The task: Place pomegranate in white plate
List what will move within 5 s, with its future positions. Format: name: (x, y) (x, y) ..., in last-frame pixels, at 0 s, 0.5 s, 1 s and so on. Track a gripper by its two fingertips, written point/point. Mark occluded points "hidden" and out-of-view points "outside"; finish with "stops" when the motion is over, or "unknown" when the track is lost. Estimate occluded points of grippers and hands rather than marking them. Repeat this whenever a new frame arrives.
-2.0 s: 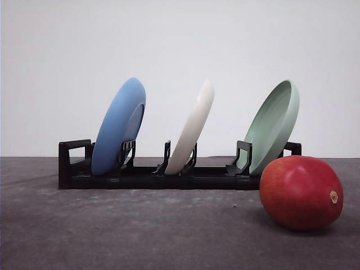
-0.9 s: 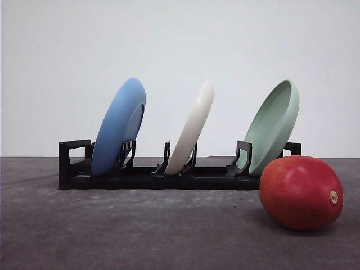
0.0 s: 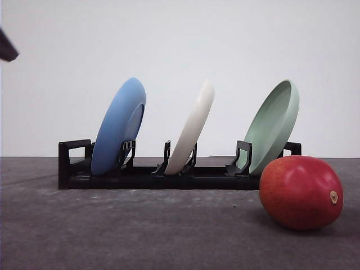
white plate: (190, 128) (190, 128) (190, 128) (190, 128) (190, 128) (190, 126) (187, 110) (168, 98) (143, 85) (128, 104) (147, 158)
robot's left gripper: (20, 55)/(21, 54) (33, 45)/(47, 36) (102, 41)/(115, 34) (173, 79)/(190, 78) (207, 116)/(225, 117) (208, 120)/(212, 120) (209, 102)/(210, 102) (197, 39)/(197, 39) (173, 6)/(173, 5) (148, 76)/(148, 76) (143, 182)/(142, 184)
robot's right gripper: outside (348, 59)/outside (346, 55)/outside stops

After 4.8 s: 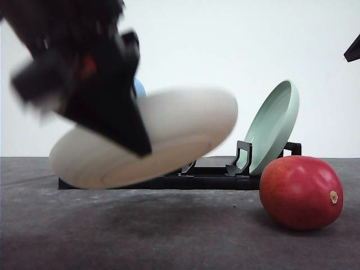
white plate: (143, 138) (155, 196) (147, 212) (145, 217) stops
red pomegranate: (301, 192) (301, 192) (301, 192) (301, 192) (301, 192) (301, 192) (301, 192) (306, 192) (249, 145) (172, 165) (161, 185)
robot's left gripper: (147, 142)/(147, 143) (143, 194)/(138, 218) (152, 169)/(158, 184) (64, 93)/(79, 86) outside/(20, 75) outside/(19, 71) stops
robot's right gripper: (346, 54)/outside (346, 54)/outside (345, 53)/outside (345, 53)/outside (341, 49)/outside (319, 87)/(357, 109) (273, 153)/(323, 171) (272, 202)/(310, 211) (220, 145)/(252, 153) (133, 169)/(168, 175) (118, 195)/(171, 200)

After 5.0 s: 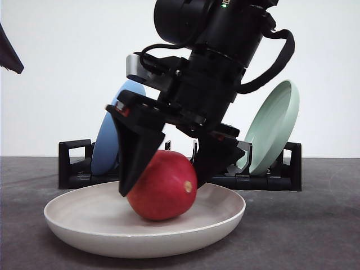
robot's left gripper: outside/(19, 71) outside/(19, 70) outside/(19, 70) (8, 73)/(8, 73) (6, 68)/(6, 68) outside outside stops
robot's right gripper: (118, 195)/(171, 200) (151, 101)/(193, 116) (273, 113)/(313, 127) (314, 122)/(318, 124) (314, 122)/(318, 124) (314, 122)/(318, 124) (313, 121)/(317, 122) (315, 121)/(319, 122) outside outside outside

